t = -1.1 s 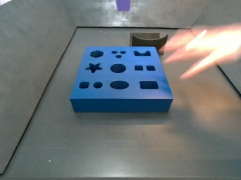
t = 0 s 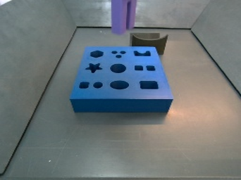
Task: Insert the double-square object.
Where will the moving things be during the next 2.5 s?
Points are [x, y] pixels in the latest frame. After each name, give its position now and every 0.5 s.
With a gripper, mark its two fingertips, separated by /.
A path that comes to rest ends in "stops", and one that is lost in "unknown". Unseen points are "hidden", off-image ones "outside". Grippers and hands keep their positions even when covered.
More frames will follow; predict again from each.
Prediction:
purple double-square peg: [124, 4] [129, 22] [140, 29] [146, 40] [148, 51] [143, 64]
robot gripper: outside [131, 20]/[126, 17] [140, 29]/[138, 26] [144, 40]/[143, 36] [146, 51]/[145, 47] [139, 62]/[139, 58]

